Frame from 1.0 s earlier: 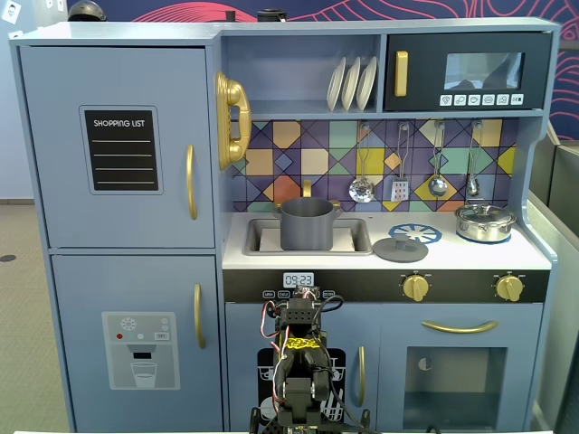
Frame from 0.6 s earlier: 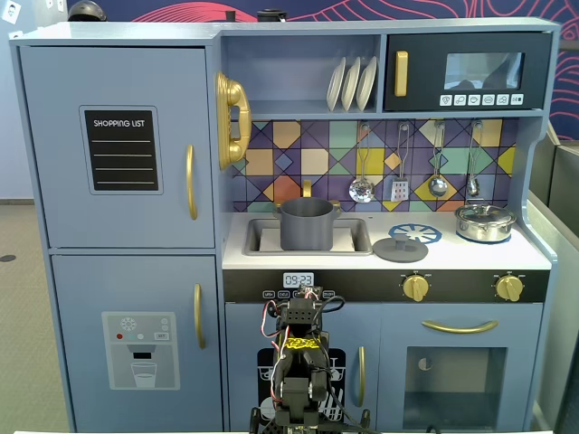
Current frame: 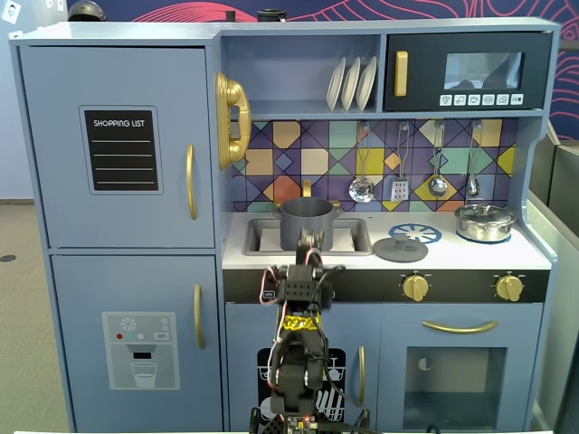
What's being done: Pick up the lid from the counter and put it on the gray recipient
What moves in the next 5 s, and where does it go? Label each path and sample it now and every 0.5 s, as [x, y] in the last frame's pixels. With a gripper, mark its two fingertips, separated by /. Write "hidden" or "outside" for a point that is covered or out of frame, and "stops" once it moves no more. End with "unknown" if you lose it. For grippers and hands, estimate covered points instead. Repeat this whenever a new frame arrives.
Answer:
gray lid: [400, 249] [400, 249] [400, 249] [400, 249] [400, 249] [406, 249] [392, 217] [341, 199] [311, 198] [308, 203] [307, 205]
black robot gripper: [326, 282]/[306, 282] [365, 244]/[342, 244] [395, 242]/[370, 242] [410, 242]/[387, 242] [415, 241]/[398, 241] [412, 239]/[402, 239] [398, 208]/[388, 208] [347, 190]/[337, 190] [317, 189]/[307, 189] [313, 193]/[304, 193] [316, 196]/[302, 196]

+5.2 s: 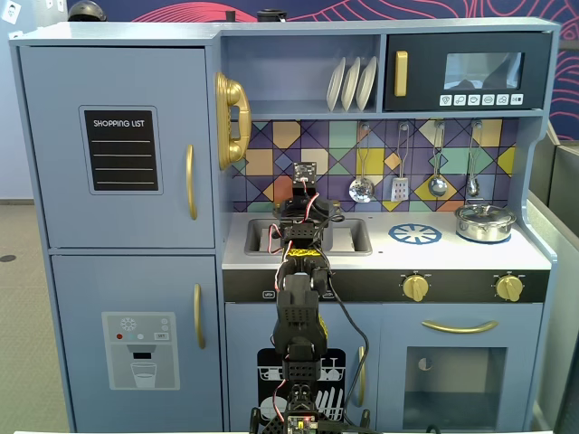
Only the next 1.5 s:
black robot gripper: [318, 197]/[301, 197] [314, 203]/[296, 203] [309, 283]/[298, 283] [308, 305]/[303, 305]

